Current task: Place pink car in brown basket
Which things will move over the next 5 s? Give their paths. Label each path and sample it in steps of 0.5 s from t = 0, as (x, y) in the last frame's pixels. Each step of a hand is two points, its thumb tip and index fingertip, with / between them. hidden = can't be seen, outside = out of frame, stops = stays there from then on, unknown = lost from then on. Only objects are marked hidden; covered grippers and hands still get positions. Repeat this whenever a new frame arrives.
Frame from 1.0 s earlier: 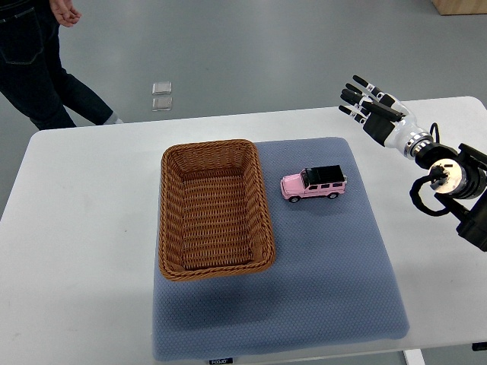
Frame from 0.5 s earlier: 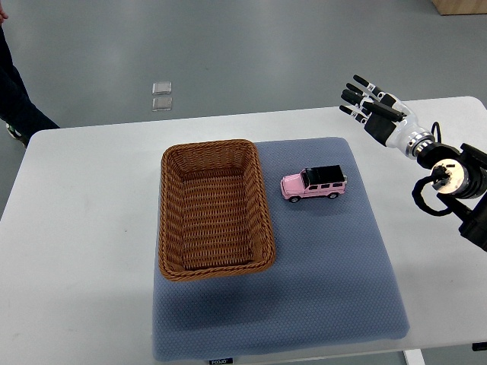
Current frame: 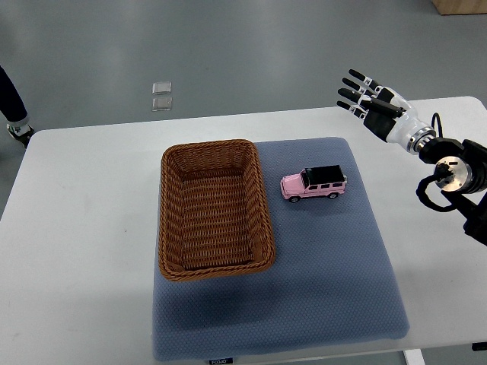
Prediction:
pink toy car with black roof: (314, 183) (314, 183) (314, 183) (314, 183) (314, 183) (314, 183) (314, 183) (312, 184) (311, 183) (317, 156) (279, 131)
white and black robot hand: (361, 103)/(349, 71) (328, 109)/(333, 75) (326, 148)/(317, 105) (324, 181)/(299, 139) (325, 188)/(296, 145) (331, 191)/(299, 152) (330, 195)/(301, 160) (327, 196)/(303, 167) (325, 194)/(304, 165) (331, 168)/(312, 138) (296, 144)/(273, 111)

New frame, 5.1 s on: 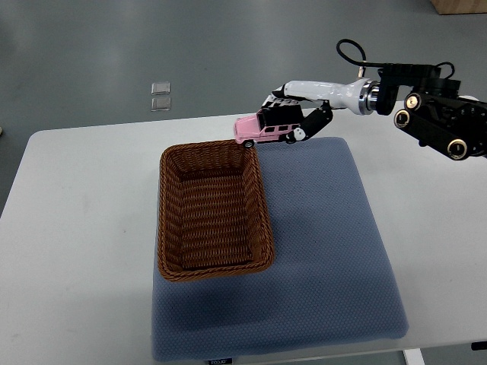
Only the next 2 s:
pink toy car with black roof: (269, 126) (229, 162) (218, 190) (220, 195) (220, 195)
white and black robot hand: (288, 139)/(263, 106) (248, 171)/(222, 141) (243, 178)/(212, 143) (269, 151)/(249, 105) (293, 130)/(292, 85)

